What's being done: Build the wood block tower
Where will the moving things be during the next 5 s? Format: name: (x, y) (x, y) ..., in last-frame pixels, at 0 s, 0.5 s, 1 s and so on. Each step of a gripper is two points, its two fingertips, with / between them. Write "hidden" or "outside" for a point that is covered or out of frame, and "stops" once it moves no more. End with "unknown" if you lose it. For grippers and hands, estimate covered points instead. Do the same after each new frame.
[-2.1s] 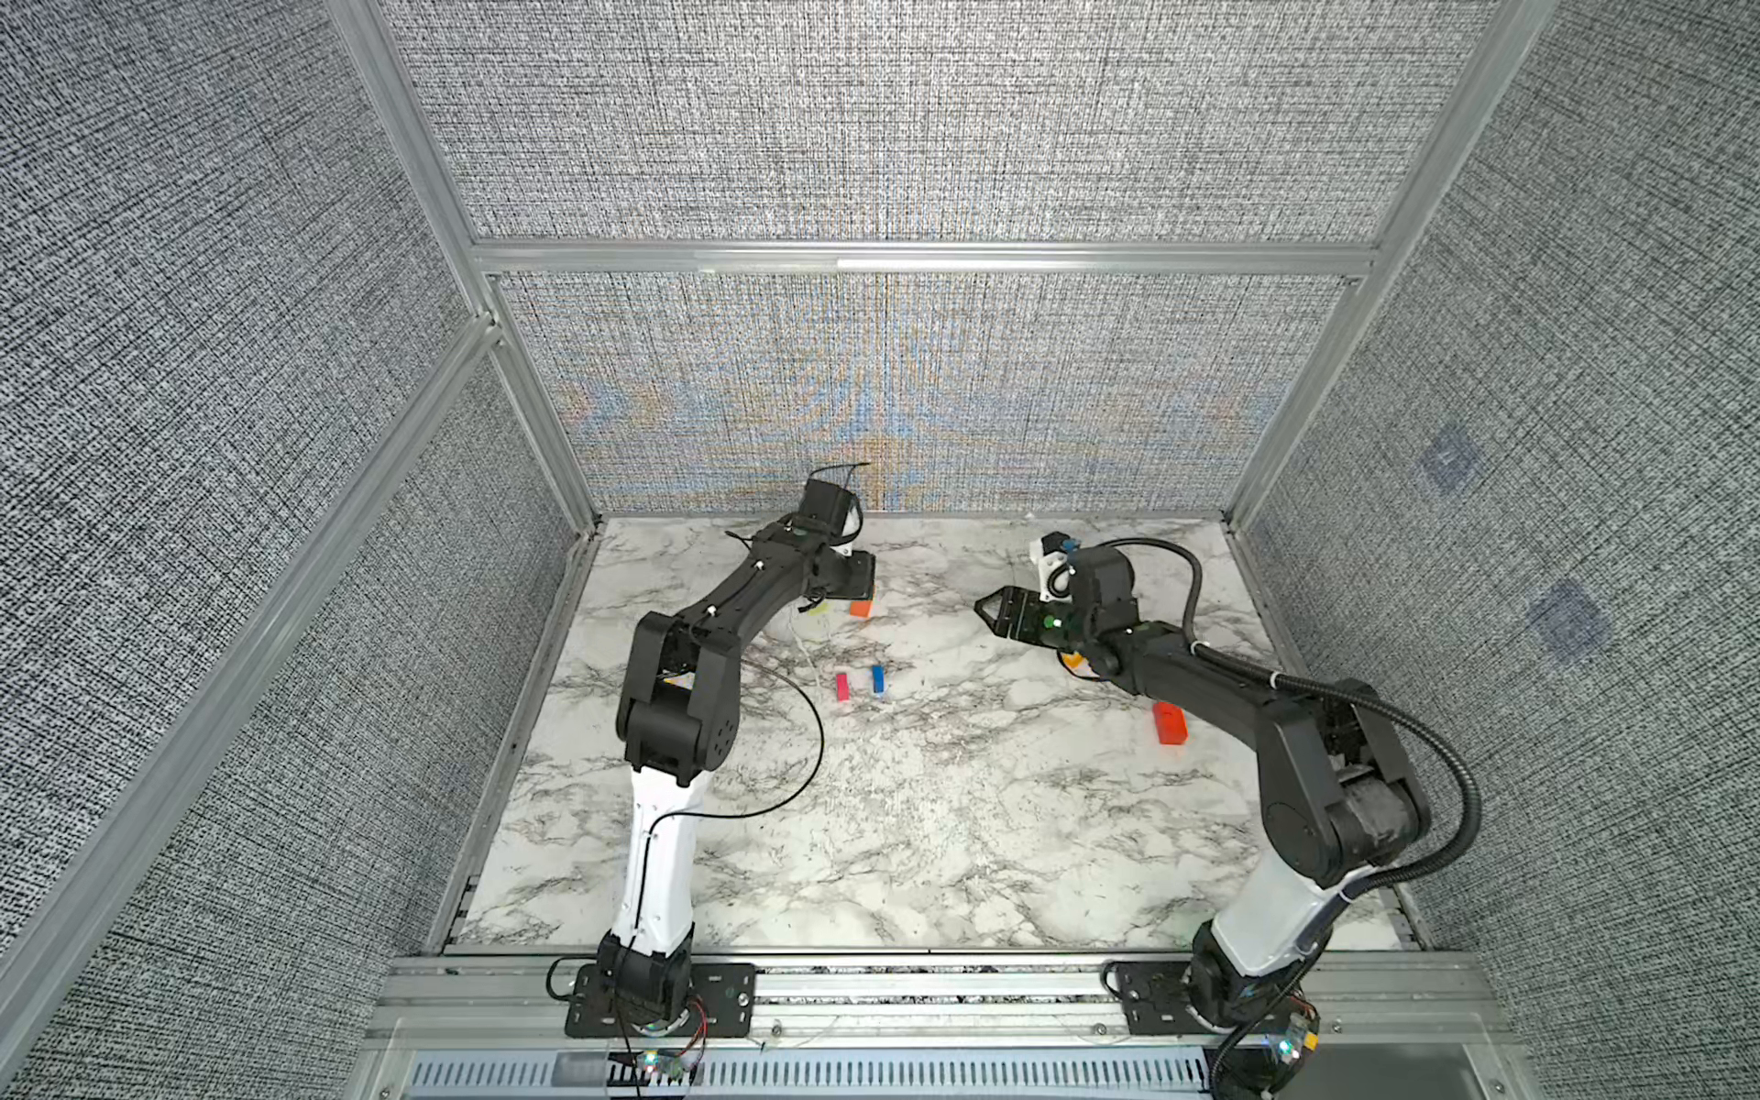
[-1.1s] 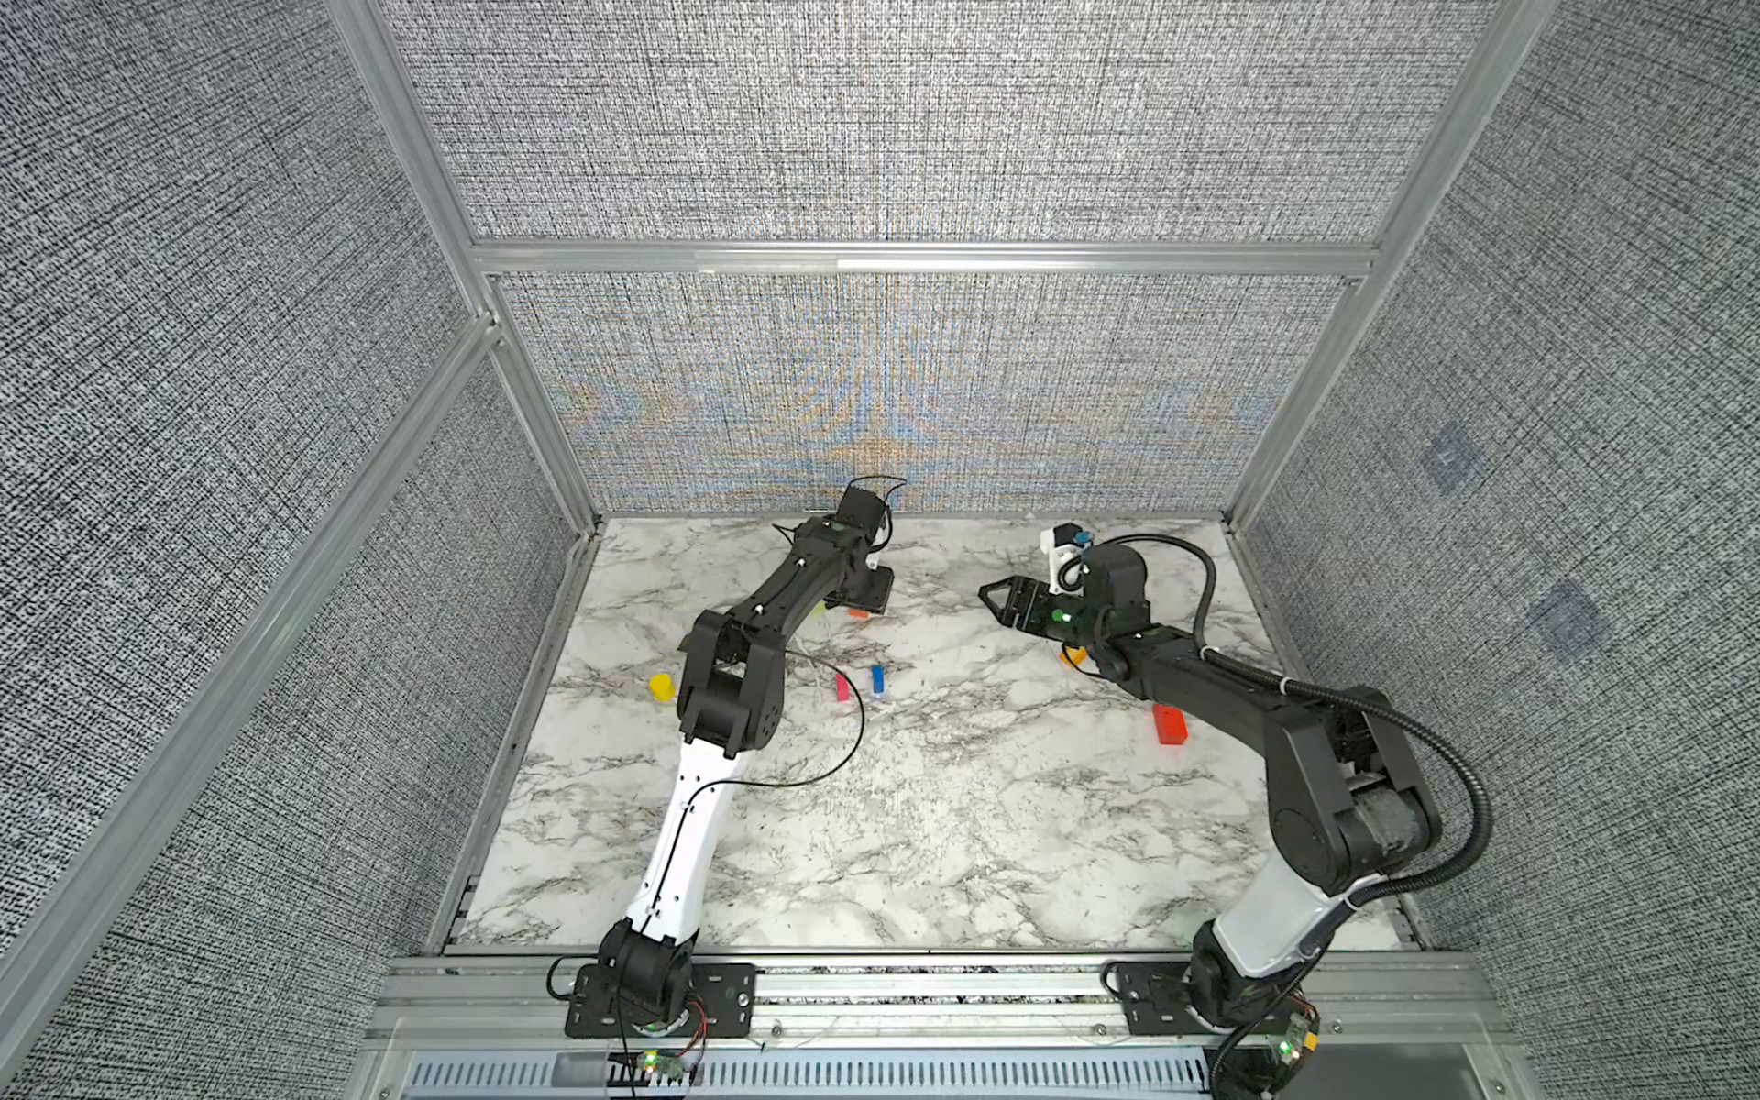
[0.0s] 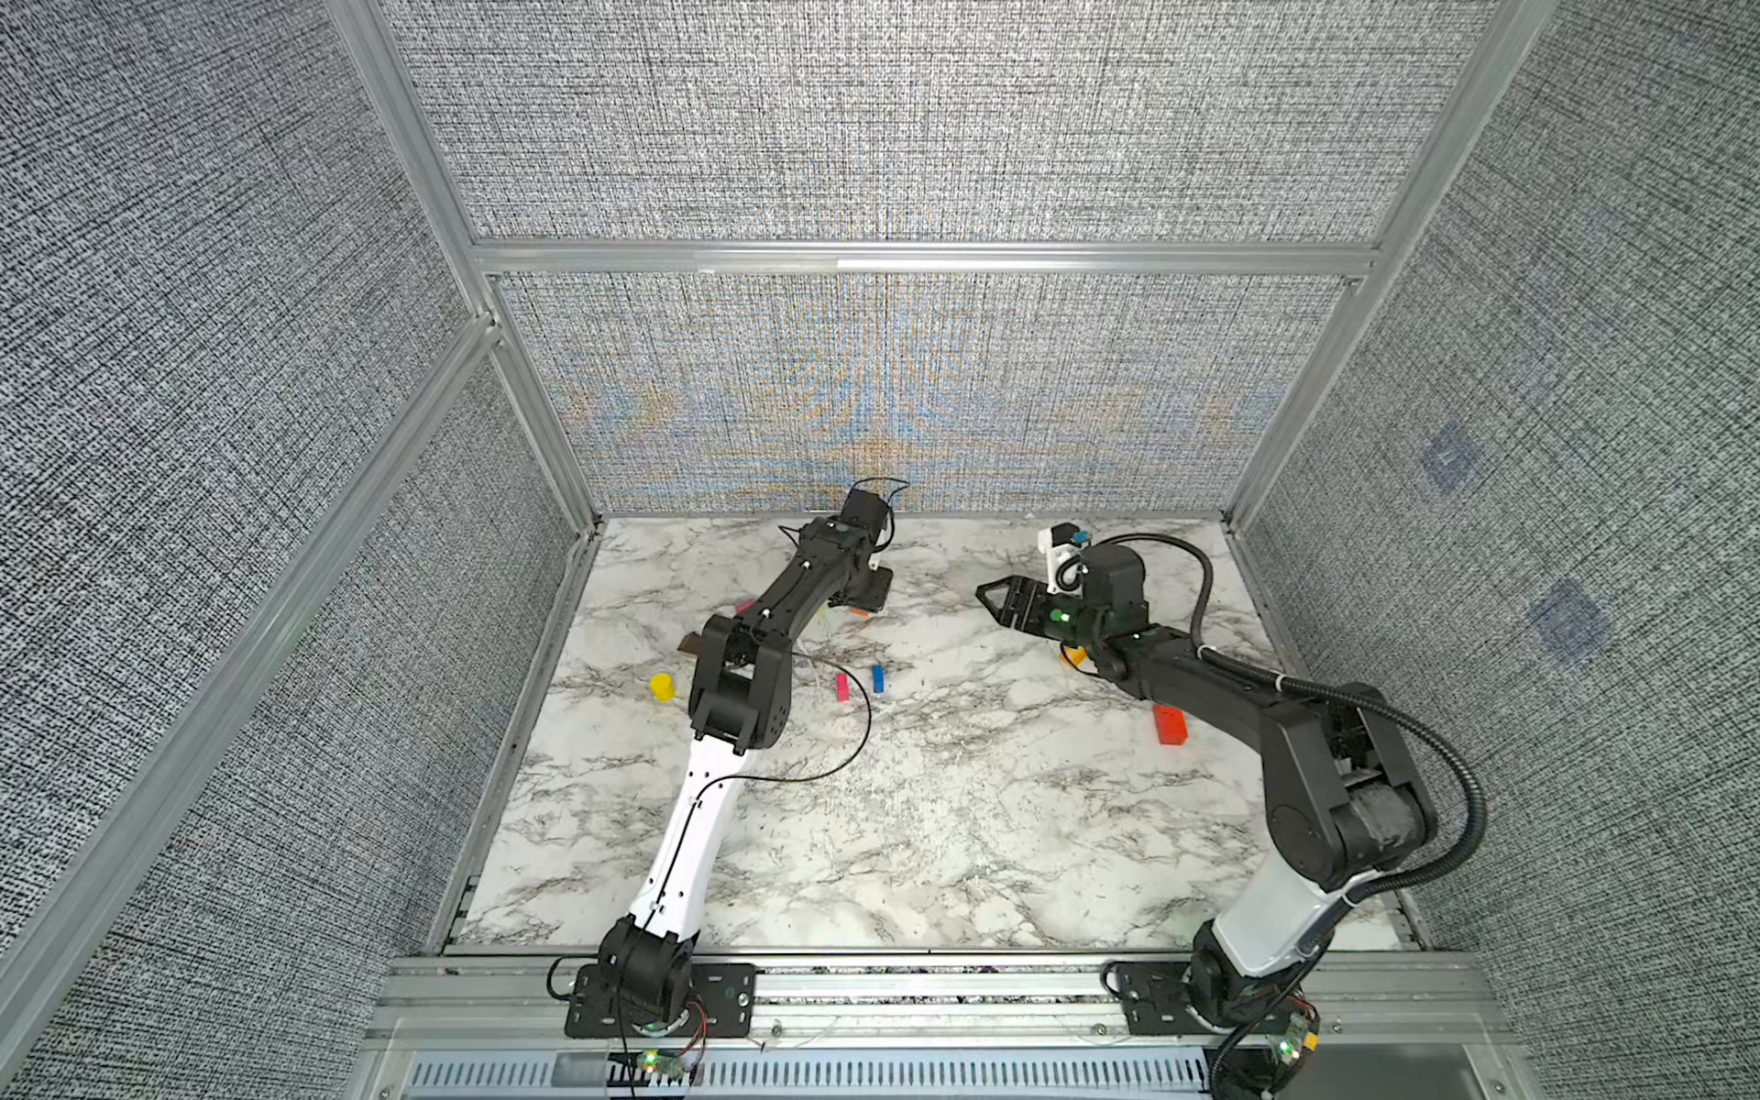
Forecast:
orange-red rectangular block: (861, 605) (861, 605) hidden hidden (874, 654) (873, 659) (872, 665) (870, 670) stops
robot's left gripper: (854, 595)/(876, 601) (853, 594)/(870, 601) (845, 593)/(860, 605) (862, 624)/(873, 641) (861, 658)/(867, 675) (857, 670)/(861, 688) (861, 665)/(865, 683) (861, 666)/(865, 683) (860, 670)/(864, 687) (856, 650)/(867, 704) (840, 580)/(868, 643)
robot's right gripper: (978, 591)/(1008, 600) (980, 590)/(1009, 599) (995, 611)/(1024, 618) (1008, 645)/(1038, 651) (1008, 648)/(1037, 654) (1005, 649)/(1033, 655) (1002, 651)/(1031, 656) (1002, 650)/(1030, 656) (1001, 651)/(1030, 658) (1001, 651)/(1030, 658) (1022, 631)/(1056, 640)

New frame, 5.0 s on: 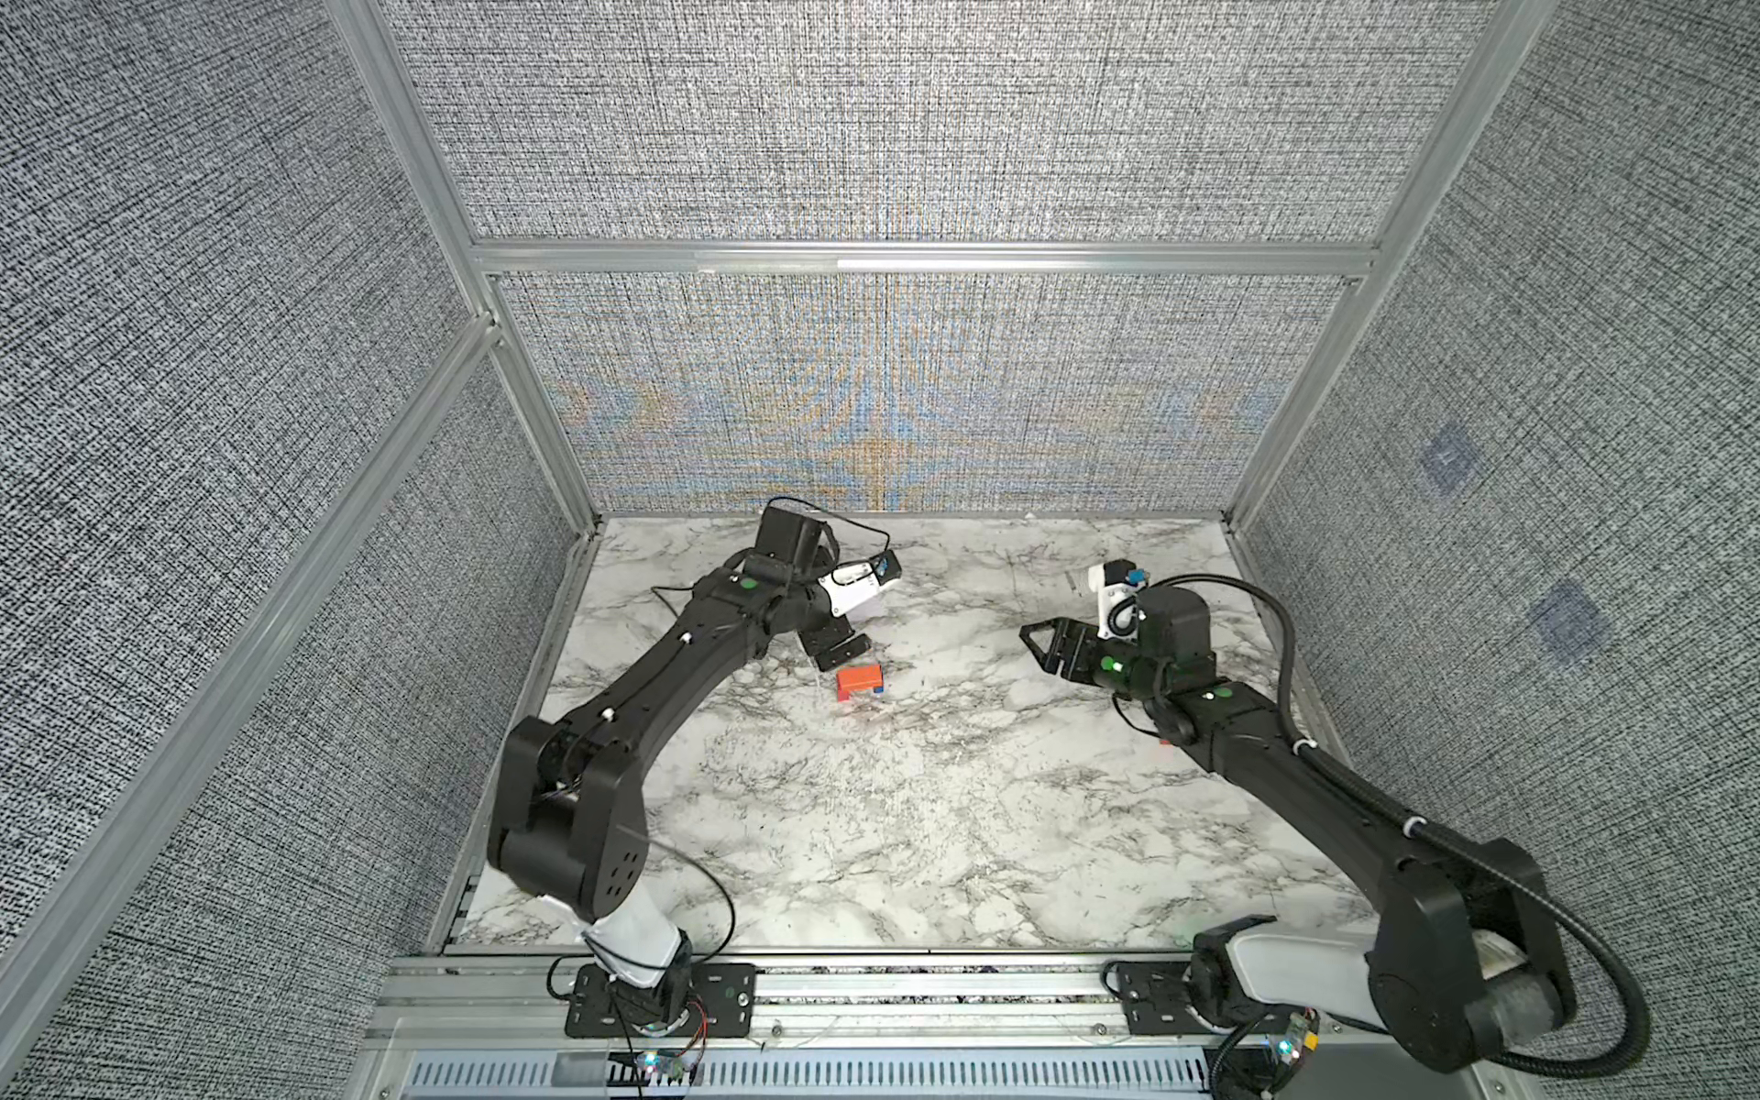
red rectangular block: (1169, 723) (1169, 723) (1169, 723) (1169, 723) (1169, 723) (1168, 723) (1166, 723) (1161, 722) (1155, 721) (1125, 685) (998, 636)
robot's left gripper: (840, 580)/(868, 643) (757, 547)/(829, 570) (775, 594)/(840, 587) (765, 630)/(829, 620) (761, 630)/(825, 618) (760, 630)/(824, 619) (753, 625)/(818, 614) (741, 652)/(806, 639) (749, 650)/(814, 638) (726, 625)/(794, 605) (682, 672)/(753, 643)
robot's right gripper: (1022, 631)/(1056, 640) (1090, 641)/(1138, 656) (1138, 683)/(1185, 700) (1144, 716)/(1197, 735) (1149, 715)/(1189, 728) (1154, 713)/(1181, 720) (1151, 714)/(1169, 717) (1141, 716)/(1189, 727) (1145, 719)/(1172, 726) (1112, 680)/(1130, 683) (985, 624)/(1002, 622)

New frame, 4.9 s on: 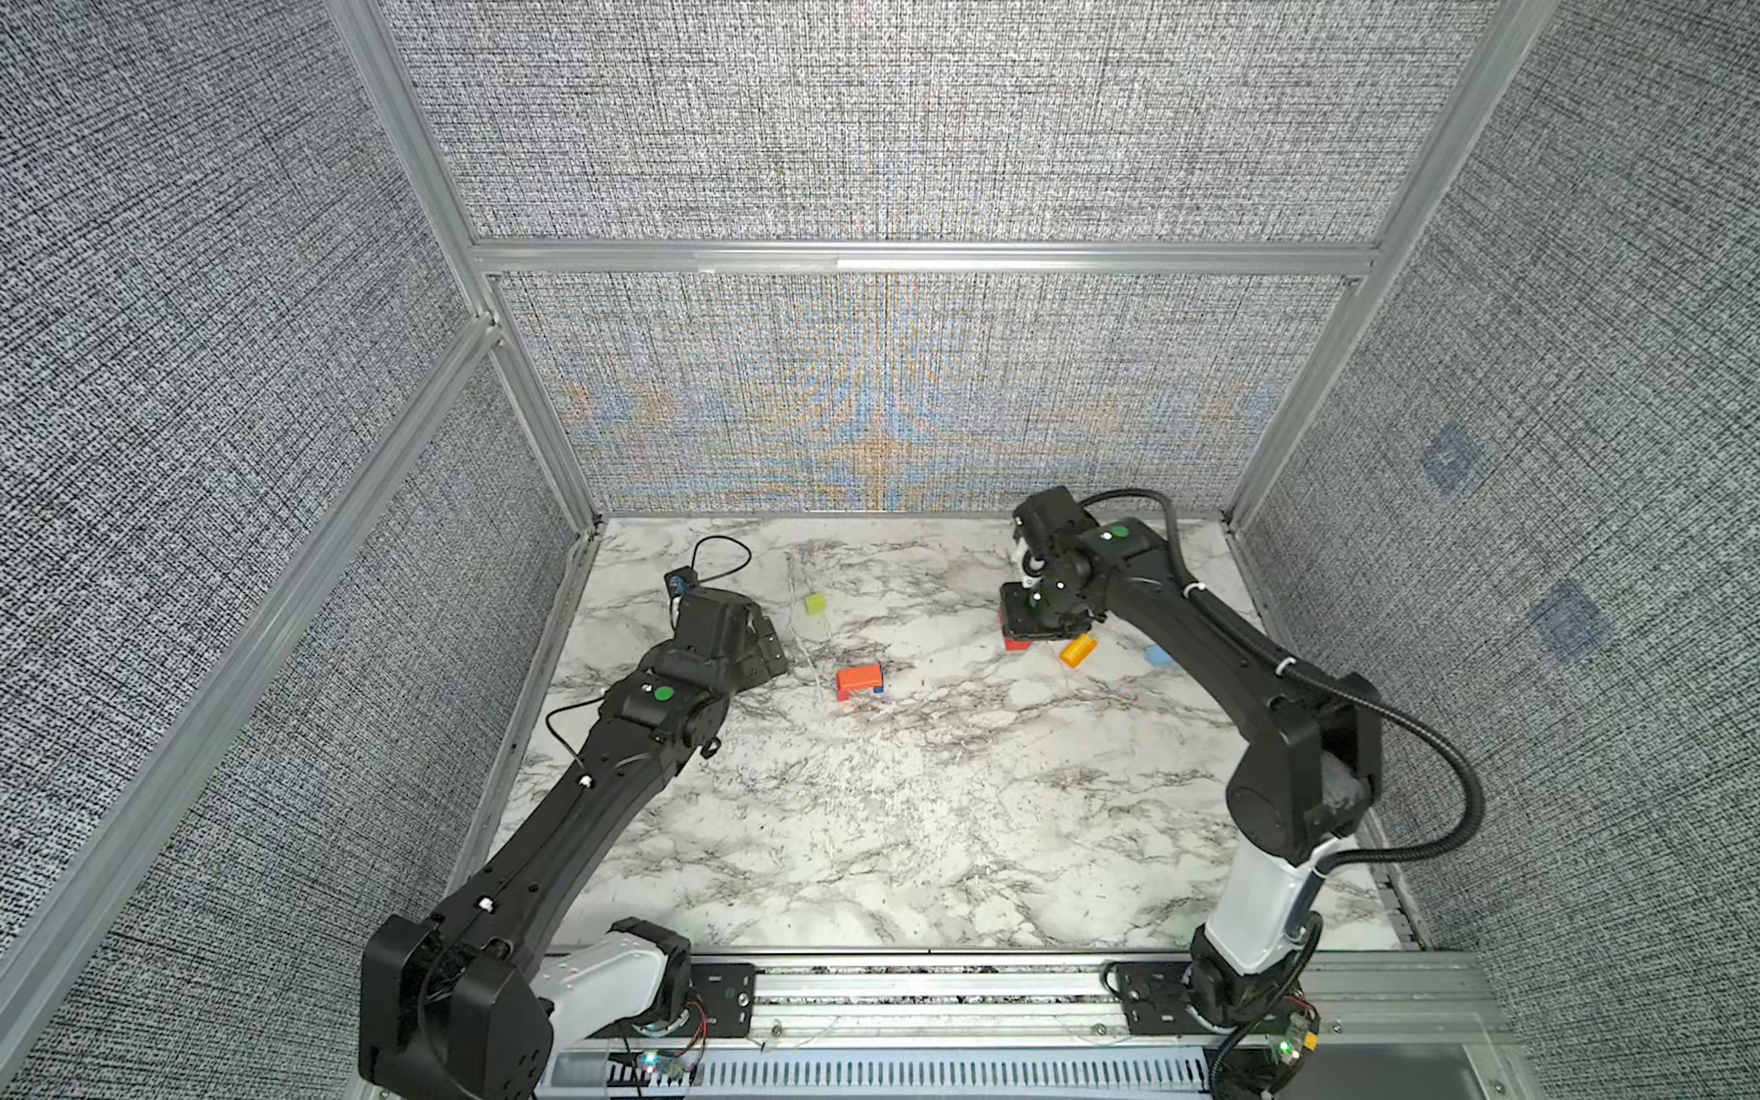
red rectangular block: (1017, 635) (919, 641) (880, 665) (867, 665) stops
robot's left gripper: (693, 661)/(764, 635) (635, 717)/(702, 670) (618, 781)/(679, 725) (620, 789)/(677, 730) (627, 787)/(684, 729) (628, 787)/(684, 729) (632, 785)/(688, 728) (635, 783)/(692, 727) (634, 783)/(691, 727) (664, 738)/(729, 698) (696, 654)/(758, 633)
robot's right gripper: (1011, 630)/(1029, 630) (912, 637)/(929, 633) (871, 664)/(888, 659) (859, 665)/(876, 662) (854, 664)/(871, 662) (856, 669)/(873, 666) (856, 669)/(873, 666) (853, 668)/(872, 665) (849, 670)/(878, 665) (843, 647)/(894, 636) (919, 625)/(966, 618)

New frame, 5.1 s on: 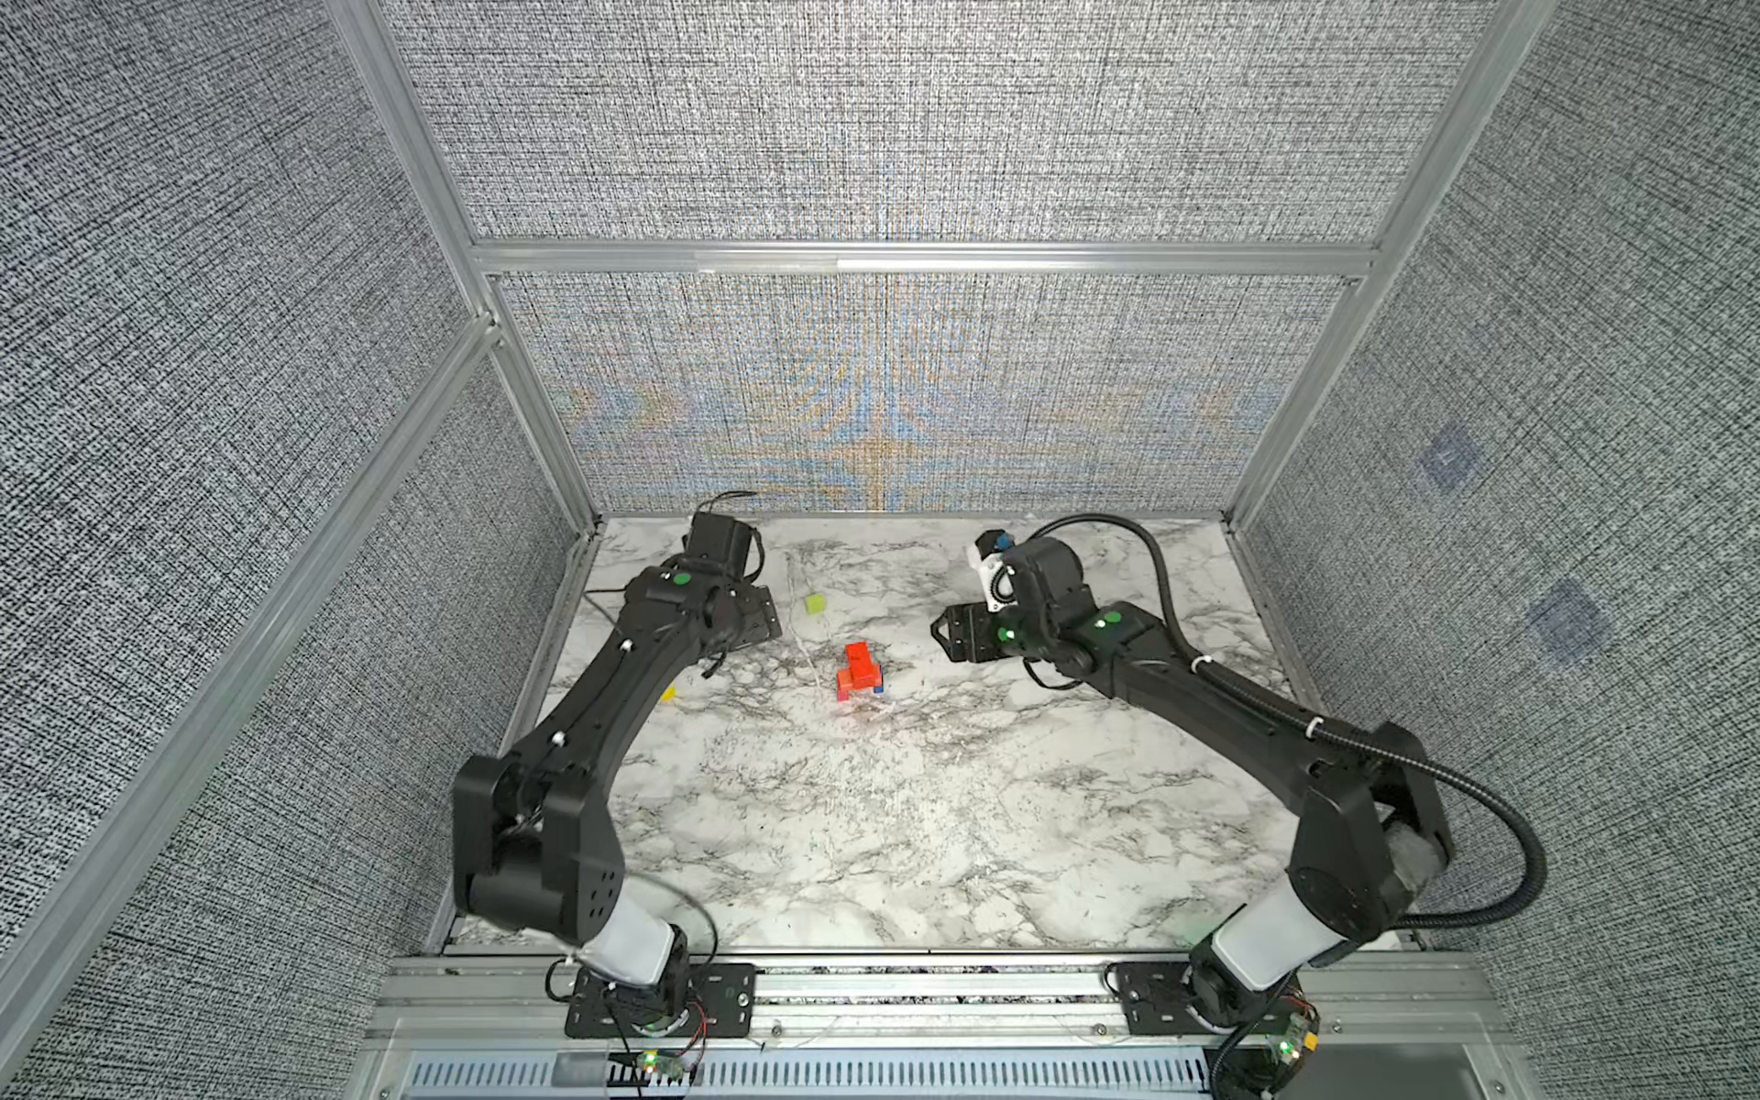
magenta cube: hidden (748, 611) (748, 611) (749, 611) (750, 612) (751, 612) (757, 605) (807, 607) (832, 638) (846, 639) (853, 643)
robot's left gripper: (703, 641)/(763, 623) (716, 618)/(763, 606) (713, 623)/(757, 612) (724, 607)/(761, 595) (730, 616)/(761, 606) (739, 613)/(761, 606) (745, 601)/(764, 595) (799, 608)/(819, 604) (822, 634)/(844, 630) (832, 637)/(853, 632) (843, 639)/(864, 634)
robot's right gripper: (932, 629)/(979, 623) (956, 627)/(998, 624) (956, 629)/(995, 630) (954, 629)/(993, 630) (946, 632)/(994, 633) (945, 632)/(996, 632) (948, 625)/(999, 627) (986, 646)/(1042, 654) (1025, 684)/(1084, 697) stops

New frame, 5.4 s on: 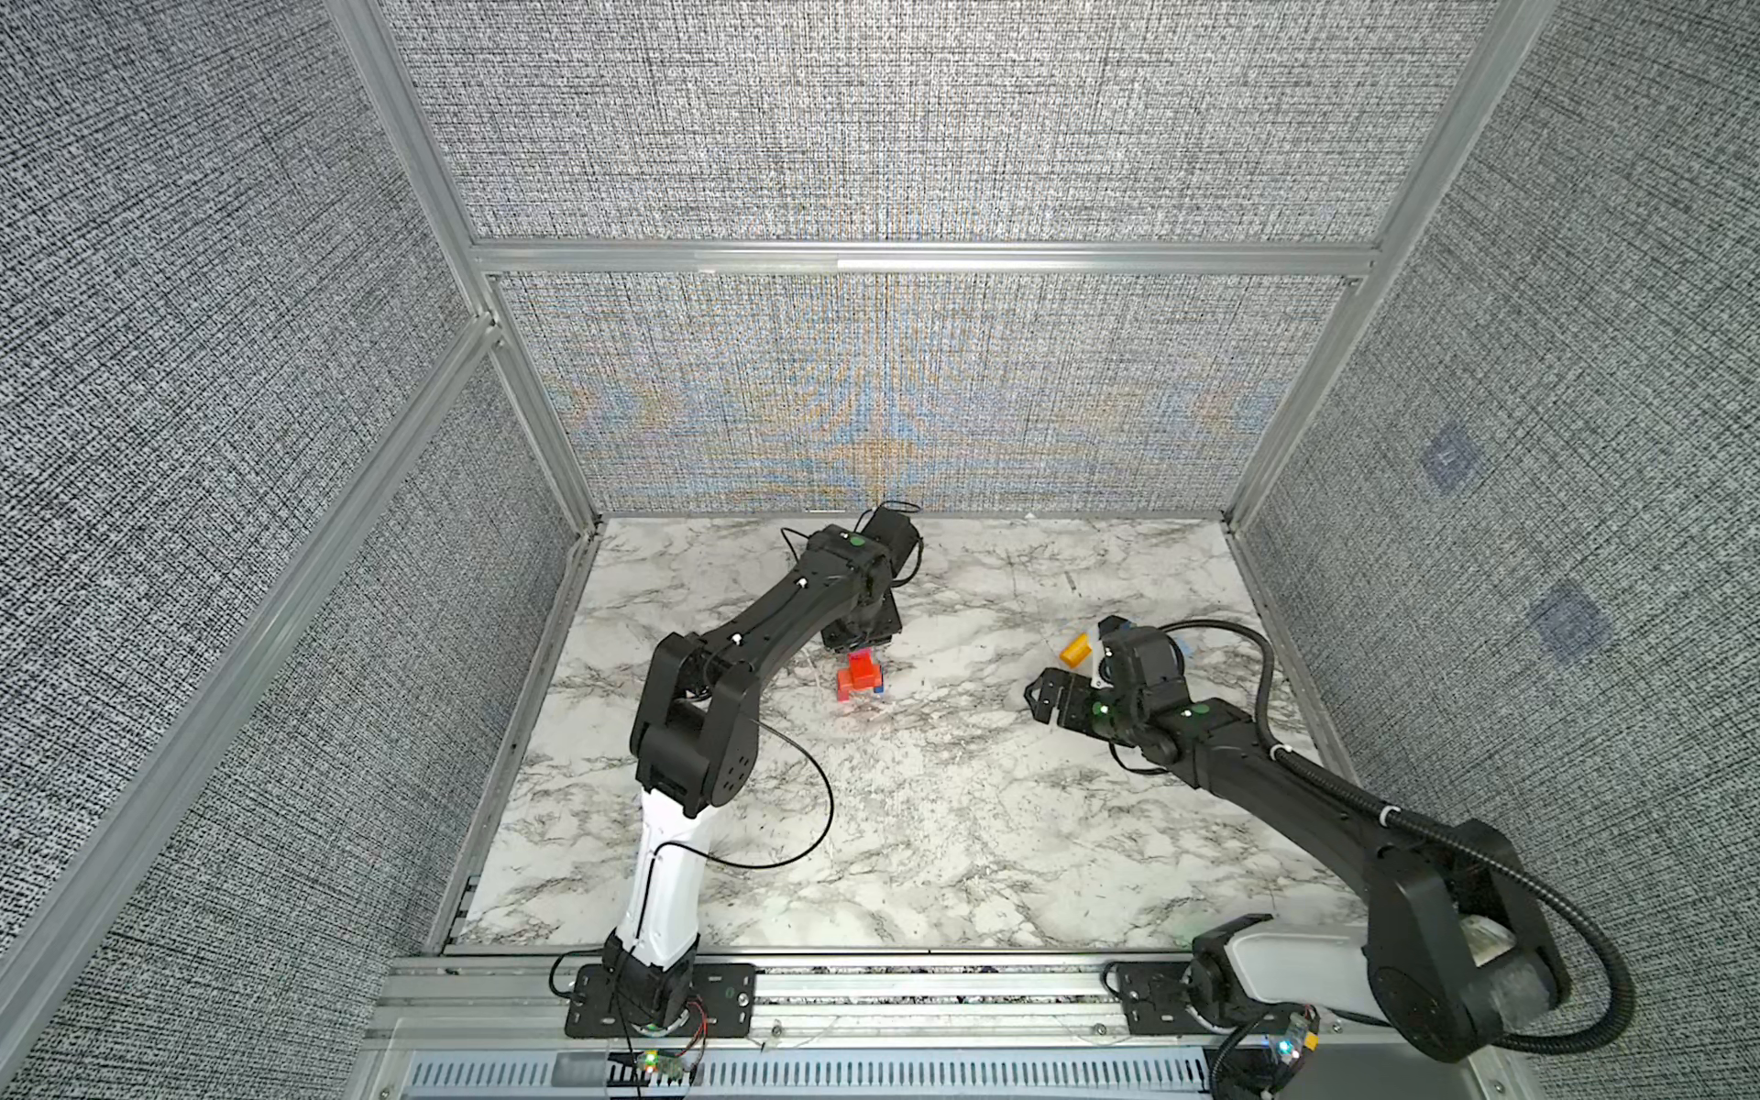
robot's left gripper: (849, 644)/(869, 639) (849, 642)/(869, 638) (846, 645)/(867, 641) (847, 645)/(867, 641) (841, 650)/(871, 644) (823, 624)/(872, 616) (765, 611)/(823, 610) (782, 598)/(828, 590) (798, 610)/(837, 602) (813, 604)/(831, 600) (783, 603)/(802, 599)

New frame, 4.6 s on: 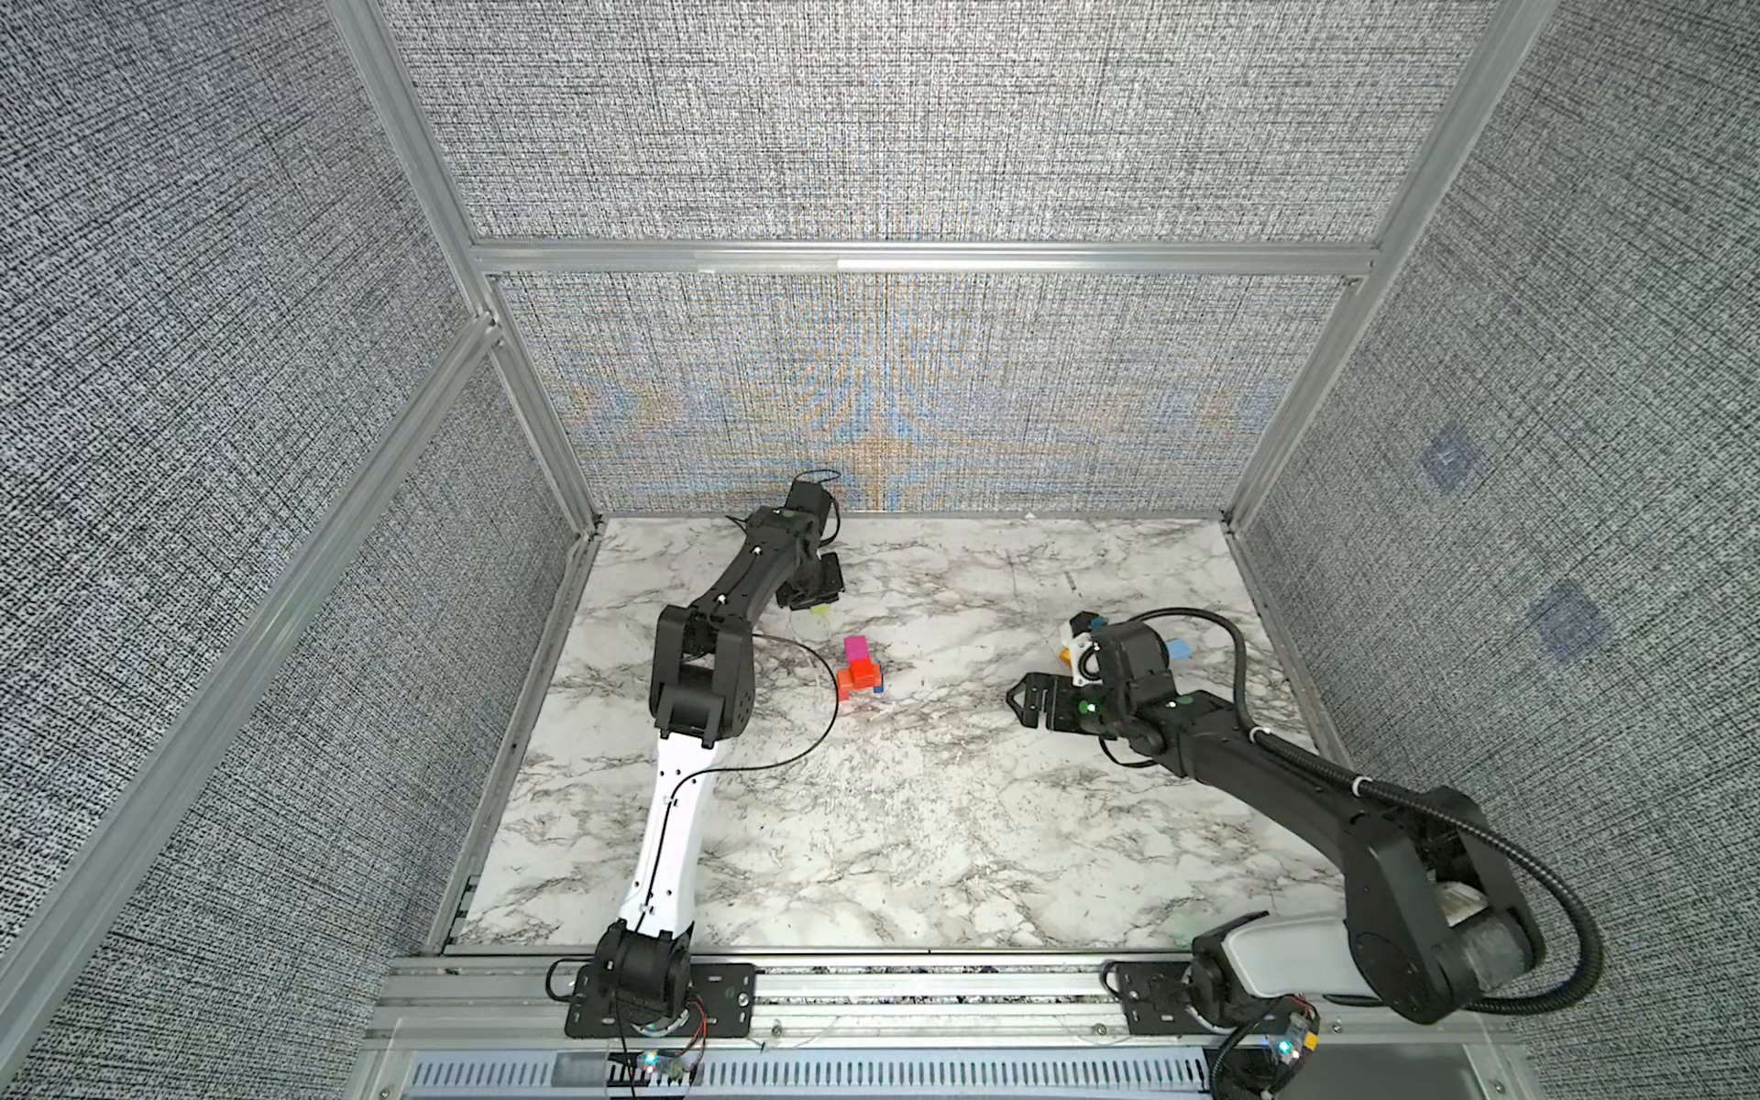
lime green block: (819, 605) hidden (789, 674) (797, 678) (800, 682) (802, 681) (808, 679) (788, 674) hidden hidden hidden
robot's left gripper: (812, 603)/(830, 599) (776, 610)/(795, 607) (773, 673)/(794, 670) (786, 680)/(814, 676) (772, 670)/(808, 665) (784, 682)/(823, 675) (800, 681)/(820, 678) (779, 670)/(799, 667) (766, 677)/(785, 673) (766, 695)/(804, 686) (760, 663)/(799, 652)

